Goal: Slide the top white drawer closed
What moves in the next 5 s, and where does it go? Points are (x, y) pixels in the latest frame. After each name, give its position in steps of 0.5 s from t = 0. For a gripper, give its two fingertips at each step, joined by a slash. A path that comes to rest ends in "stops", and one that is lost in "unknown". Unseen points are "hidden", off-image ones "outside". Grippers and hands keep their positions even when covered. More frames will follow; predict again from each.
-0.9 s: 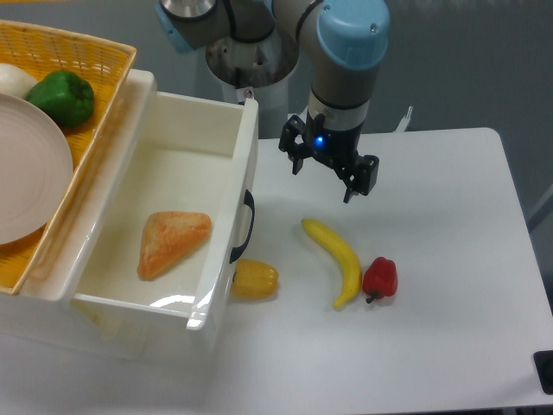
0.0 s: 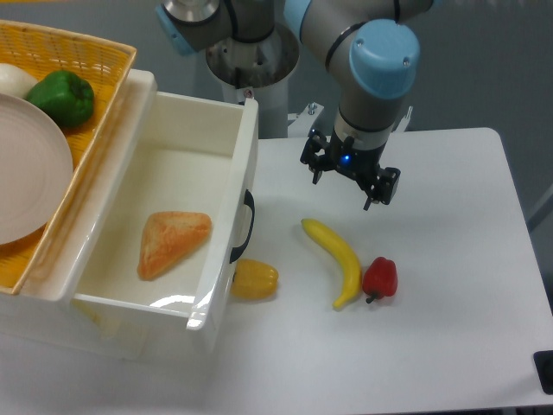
white drawer with black handle: (164, 212) (164, 212) (164, 212) (164, 212) (164, 212) (164, 212) (164, 212) (164, 212) (158, 211) (151, 209) (136, 207)
triangular bread: (170, 241) (170, 241) (170, 241) (170, 241) (170, 241) (170, 241) (170, 241) (170, 241) (165, 240) (156, 239) (141, 236)
gripper: (365, 203)/(318, 180) (371, 208)/(324, 188) (369, 223)/(321, 211) (355, 235)/(309, 225) (338, 252)/(293, 240) (320, 261)/(276, 247) (310, 266)/(266, 250) (305, 268)/(260, 252) (297, 266)/(253, 249) (294, 264)/(249, 247) (280, 264)/(235, 245)

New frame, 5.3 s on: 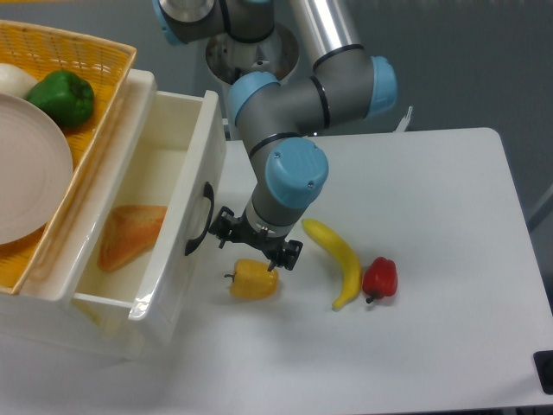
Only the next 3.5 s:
white drawer with black handle: (125, 206) (107, 203) (93, 201) (83, 200) (79, 199) stops
triangular bread: (130, 234) (113, 231) (102, 229) hidden hidden hidden hidden hidden
gripper: (270, 265)/(225, 244) (249, 266)/(205, 243) (231, 266)/(188, 241) (222, 266)/(179, 240) (216, 266)/(174, 239) (261, 272)/(216, 246) (318, 263)/(275, 234) (383, 247)/(343, 215)

